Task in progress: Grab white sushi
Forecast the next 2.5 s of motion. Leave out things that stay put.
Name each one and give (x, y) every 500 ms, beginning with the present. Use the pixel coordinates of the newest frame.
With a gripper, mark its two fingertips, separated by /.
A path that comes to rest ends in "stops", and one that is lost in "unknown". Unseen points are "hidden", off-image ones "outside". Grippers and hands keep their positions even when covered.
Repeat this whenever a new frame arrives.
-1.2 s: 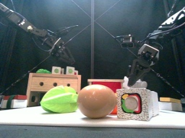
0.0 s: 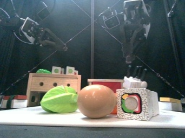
white sushi roll: (138, 104) (138, 104) (138, 104) (137, 104) (137, 104) (139, 97)
brown egg: (97, 101) (97, 101) (97, 101) (95, 101) (92, 101) (80, 101)
left gripper: (65, 51)/(67, 49) (61, 51)/(62, 48) (56, 50)/(58, 48) (55, 51)/(57, 49) stops
right gripper: (127, 63)/(130, 63) (126, 73)/(138, 71) (125, 84)/(145, 80) (127, 96)/(153, 98) (130, 101)/(154, 107) (133, 94)/(152, 99)

